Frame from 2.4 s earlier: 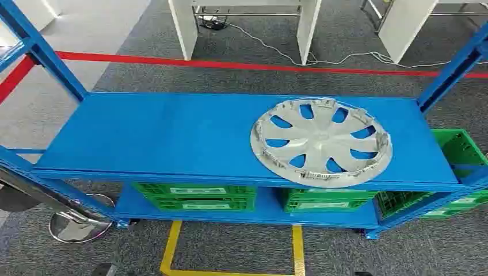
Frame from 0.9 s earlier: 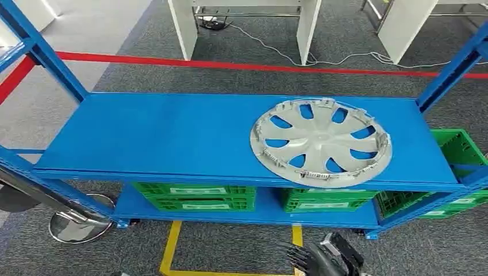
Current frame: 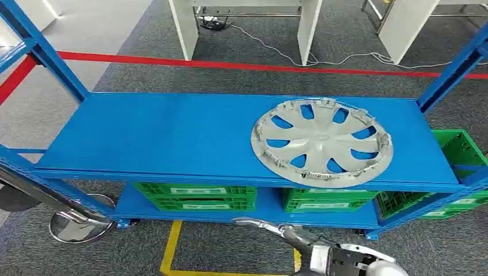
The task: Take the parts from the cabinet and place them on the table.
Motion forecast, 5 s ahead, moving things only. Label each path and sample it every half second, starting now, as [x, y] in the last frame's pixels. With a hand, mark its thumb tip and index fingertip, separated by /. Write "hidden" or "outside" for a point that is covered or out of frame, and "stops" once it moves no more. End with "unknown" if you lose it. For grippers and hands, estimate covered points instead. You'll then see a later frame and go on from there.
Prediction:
right robot hand: [267, 275]/[233, 220] [261, 257]/[247, 199] [262, 239]/[259, 184] [266, 224]/[260, 178] [269, 211]/[256, 175] [266, 205]/[248, 178] [260, 204]/[236, 184] [257, 204]/[232, 186] [255, 203]/[227, 184] [259, 198]/[233, 177] [266, 192]/[242, 169]

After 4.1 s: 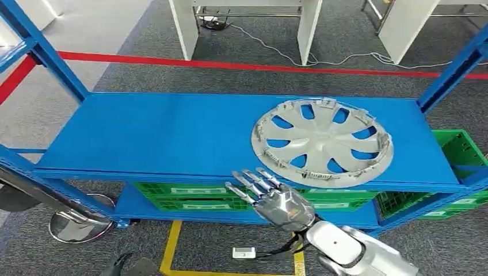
gray plastic wheel cover: [321, 142] [321, 142] [321, 142] [321, 142] [321, 142] [321, 142] [321, 142] [321, 142] [320, 143] [319, 144] [304, 138]
right robot hand: [254, 203]/[226, 184] [261, 197]/[235, 176] [268, 191]/[244, 167] [278, 185]/[256, 158] [291, 181]/[269, 153] [299, 180]/[281, 156] [305, 179]/[292, 157] [310, 177]/[299, 157] [309, 177]/[297, 160] [306, 176]/[293, 163] [302, 176]/[286, 162]

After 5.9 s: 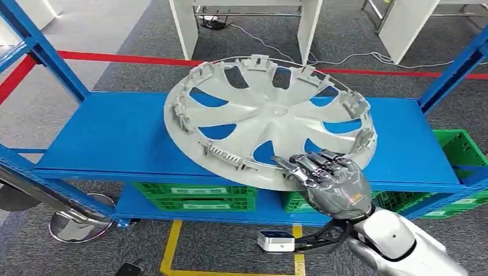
gray plastic wheel cover: [271, 124] [273, 124] [274, 123] [273, 127] [276, 126] [279, 128] [283, 126] [284, 125] [276, 125] [277, 125] [272, 126]

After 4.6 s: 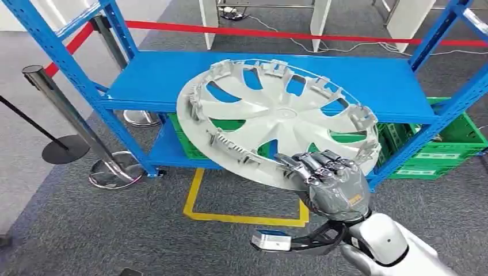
gray plastic wheel cover: [278, 125] [270, 126] [270, 125] [267, 124] [264, 121] [256, 121] stops
right robot hand: [295, 173]/[274, 156] [290, 174]/[269, 157] [289, 172]/[267, 154] [286, 171]/[265, 153] [282, 167]/[261, 149] [276, 166]/[255, 149] stops

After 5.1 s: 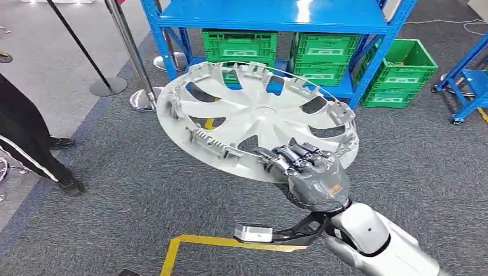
gray plastic wheel cover: [258, 122] [258, 122] [255, 124] [253, 126] [253, 125] [254, 125] [256, 123] [259, 119] [272, 104] [276, 101] [277, 101]

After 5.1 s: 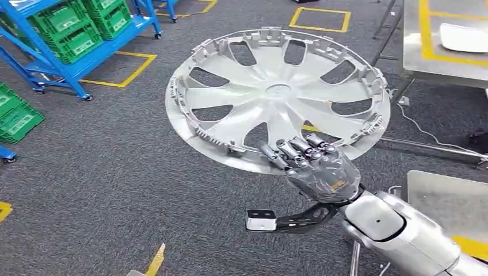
human hand on the left: outside outside outside outside outside outside [476, 47]/[477, 57] [416, 34]/[415, 44] [335, 24]/[335, 34] [283, 21]/[283, 30] [226, 21]/[227, 30]
human hand on the right: outside outside outside outside outside outside [473, 40]/[469, 49] [410, 29]/[406, 37] [330, 20]/[326, 27] [277, 14]/[273, 22] [220, 14]/[217, 22]

